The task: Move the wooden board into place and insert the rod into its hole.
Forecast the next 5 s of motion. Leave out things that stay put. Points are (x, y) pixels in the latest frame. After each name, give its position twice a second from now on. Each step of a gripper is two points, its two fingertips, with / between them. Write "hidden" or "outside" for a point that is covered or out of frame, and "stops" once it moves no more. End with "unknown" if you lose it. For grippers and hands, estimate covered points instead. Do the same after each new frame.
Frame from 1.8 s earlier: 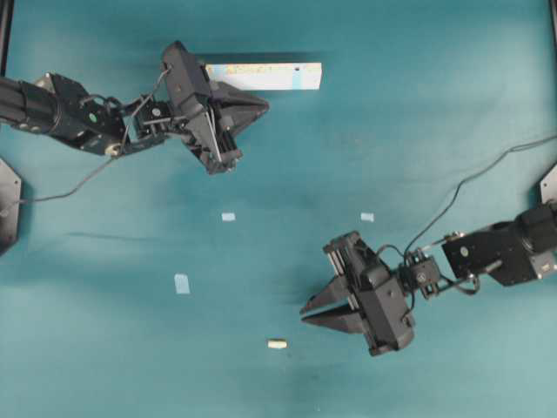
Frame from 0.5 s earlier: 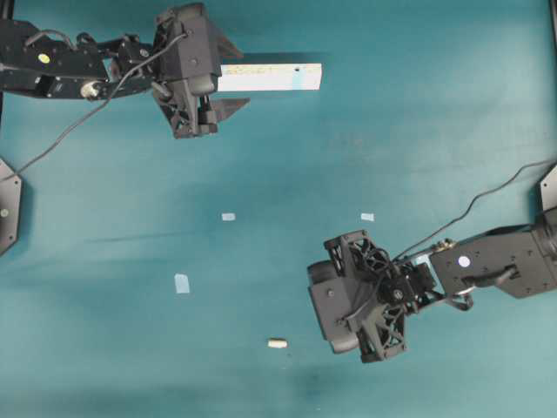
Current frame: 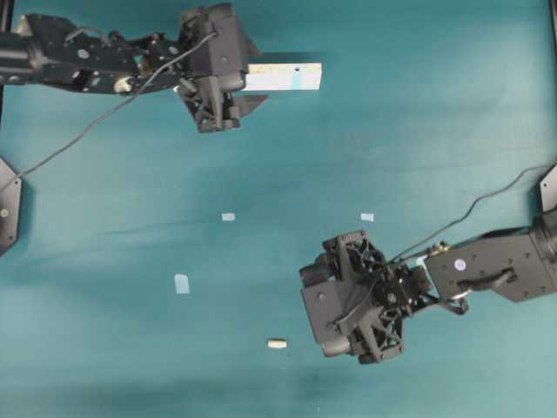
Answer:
white wooden board with holes: (241, 77) (241, 77) (241, 77) (241, 77) (240, 78) (248, 84) (282, 144) (301, 190) (300, 201) (298, 207) (298, 212)
robot's left gripper: (256, 48)/(264, 104) (267, 45)/(273, 101) (258, 50)/(265, 104) (238, 52)/(246, 105) (238, 69)/(241, 92) (232, 74)/(233, 90) (281, 137)/(281, 154) (293, 188)/(293, 205) (293, 195)/(293, 211) (289, 200)/(290, 216) (289, 205)/(290, 221)
robot's right gripper: (319, 343)/(306, 285) (316, 346)/(309, 287) (314, 351)/(308, 292) (306, 364)/(299, 303) stops

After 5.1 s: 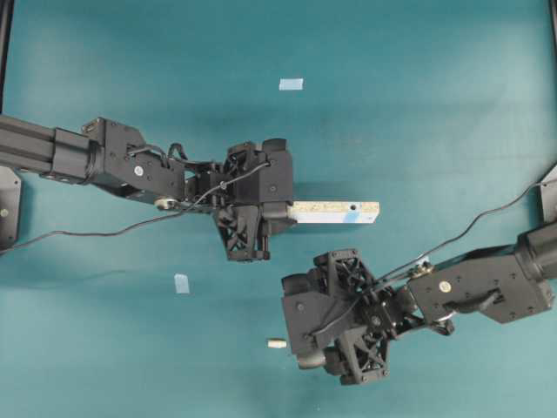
robot's left gripper: (290, 198)/(291, 228) (291, 190)/(292, 232) (252, 190)/(252, 232) (244, 189)/(245, 232) stops
robot's right gripper: (304, 361)/(297, 302) (305, 360)/(298, 300) (269, 360)/(276, 301) (251, 357)/(262, 303) (248, 365)/(262, 312) (248, 364)/(261, 312) (249, 358)/(259, 317) (252, 345)/(256, 329) (254, 341)/(255, 334) (252, 327)/(253, 320) (236, 294)/(237, 287)

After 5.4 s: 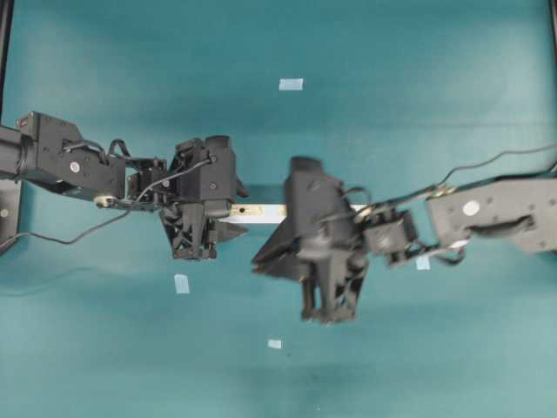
short wooden rod: (257, 266) (274, 249) (291, 233) (324, 211) (345, 199) (347, 201) (348, 204) (349, 206) (349, 207) (359, 206) (359, 209)
robot's left gripper: (241, 190)/(241, 232) (241, 190)/(241, 232) (241, 190)/(242, 232) (242, 193)/(242, 232) (243, 205)/(243, 221) stops
robot's right gripper: (249, 270)/(249, 262) (276, 247)/(276, 240) (286, 235)/(284, 228) (337, 204)/(335, 197) (353, 203)/(351, 197) (367, 208)/(365, 202) (357, 210)/(355, 204) (352, 210)/(351, 204) (352, 210)/(351, 204) (368, 214)/(367, 208) (369, 218)/(368, 212)

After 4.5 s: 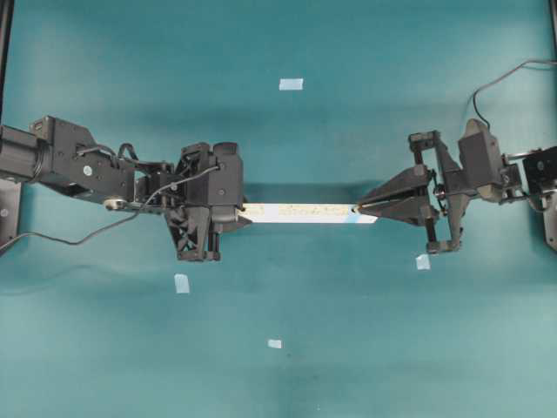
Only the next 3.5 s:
robot's right gripper: (368, 214)/(367, 208) (369, 218)/(368, 212) (369, 218)/(368, 213) (363, 218)/(363, 213) (369, 219)/(368, 214) (369, 216)/(369, 211) (372, 228)/(370, 196) (371, 231)/(369, 177)

